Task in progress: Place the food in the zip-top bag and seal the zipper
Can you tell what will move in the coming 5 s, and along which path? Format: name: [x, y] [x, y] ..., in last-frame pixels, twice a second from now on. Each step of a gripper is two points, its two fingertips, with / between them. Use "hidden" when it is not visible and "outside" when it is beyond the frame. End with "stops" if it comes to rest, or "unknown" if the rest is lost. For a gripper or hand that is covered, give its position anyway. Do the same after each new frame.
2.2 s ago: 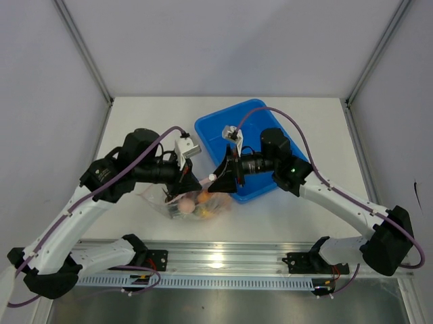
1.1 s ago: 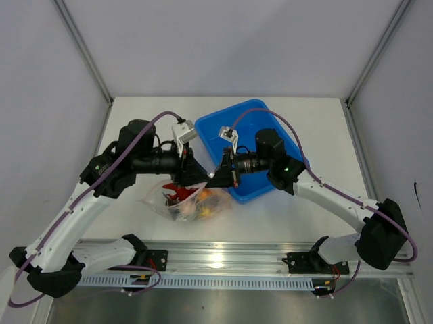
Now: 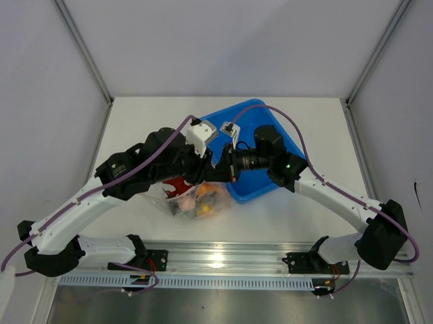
robot's left gripper: [207, 163]/[214, 169] [207, 163]/[213, 168] [213, 167]/[213, 167] [208, 171]/[208, 171] [204, 179]/[204, 179] [202, 179]/[202, 179] [203, 178]/[203, 178] [203, 178]/[203, 178] [201, 178]/[201, 178] [201, 177]/[201, 177] [197, 179]/[197, 179]
robot's right gripper: [205, 178]/[205, 178] [205, 178]/[205, 178] [206, 179]/[206, 179] [207, 179]/[207, 179] [208, 181]/[208, 180] [206, 196]/[206, 189] [198, 193]/[198, 187] [196, 193]/[196, 190] [196, 191]/[196, 191] [198, 185]/[198, 185] [201, 175]/[201, 175]

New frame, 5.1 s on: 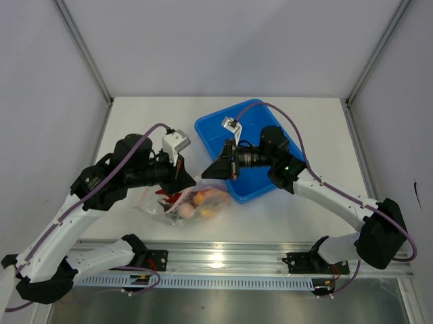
clear zip-top bag of toy food: [184, 202] [184, 204] [184, 204] [184, 204] [184, 203] [183, 202] [184, 198] [183, 199] [183, 200] [186, 196] [196, 190]
robot's left gripper: [195, 182]/[195, 182] [195, 186]/[195, 186] [196, 186]/[196, 186] [194, 186]/[194, 186] [191, 186]/[191, 186] [195, 180]/[195, 180] [199, 178]/[199, 178] [198, 176]/[198, 176] [197, 177]/[197, 177] [197, 173]/[198, 173] [189, 183]/[190, 184]
robot's right gripper: [202, 175]/[202, 175] [200, 188]/[198, 182] [195, 199]/[194, 197] [192, 196]/[192, 196] [202, 169]/[202, 169] [202, 189]/[200, 176] [190, 196]/[193, 182] [187, 191]/[188, 182] [187, 188]/[187, 188] [193, 178]/[193, 178] [200, 164]/[200, 164]

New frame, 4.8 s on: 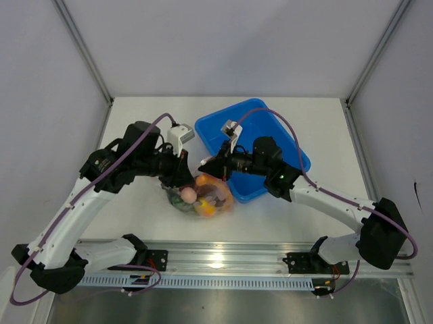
clear zip-top bag of toy food: [196, 191] [198, 190] [191, 192] [191, 192] [191, 192] [188, 198] [188, 201] [188, 201] [189, 199] [189, 198] [177, 201]
robot's left gripper: [192, 180]/[194, 181] [185, 172]/[190, 176] [197, 157]/[205, 165] [200, 163]/[206, 168] [199, 169]/[199, 169] [184, 182]/[184, 182] [180, 186]/[180, 186] [180, 186]/[180, 186] [181, 186]/[181, 186] [181, 182]/[181, 182] [164, 184]/[164, 184]
robot's right gripper: [199, 167]/[199, 167] [198, 171]/[198, 171] [195, 177]/[195, 177] [196, 177]/[196, 177] [197, 174]/[197, 174] [195, 177]/[195, 174] [186, 187]/[185, 180] [182, 191]/[182, 190] [182, 191]/[182, 191] [185, 184]/[185, 184] [189, 172]/[189, 172]

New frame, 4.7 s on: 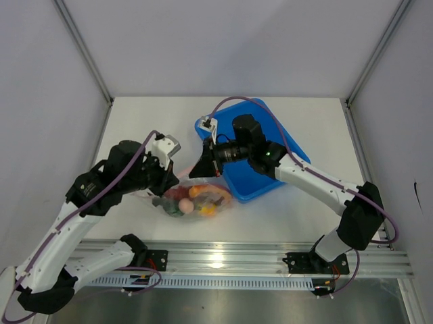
clear zip-top bag of toy food: [189, 196] [168, 204] [165, 211] [167, 215] [169, 215] [171, 212] [173, 205] [172, 200] [168, 196] [169, 193] [165, 184]
robot's left gripper: [177, 180]/[177, 180] [160, 189]/[160, 189] [169, 189]/[169, 189] [174, 192]/[174, 192] [176, 193]/[176, 193] [175, 193]/[175, 193] [167, 184]/[167, 184] [153, 184]/[153, 184] [143, 180]/[143, 180] [141, 180]/[141, 180] [118, 181]/[144, 180]
robot's right gripper: [190, 175]/[190, 175] [189, 174]/[190, 171] [184, 180]/[184, 171] [178, 179]/[178, 168] [179, 194]/[177, 188] [176, 191]/[176, 191] [185, 169]/[185, 169] [191, 163]/[191, 163] [193, 160]/[193, 160] [199, 154]/[199, 154] [199, 148]/[199, 148]

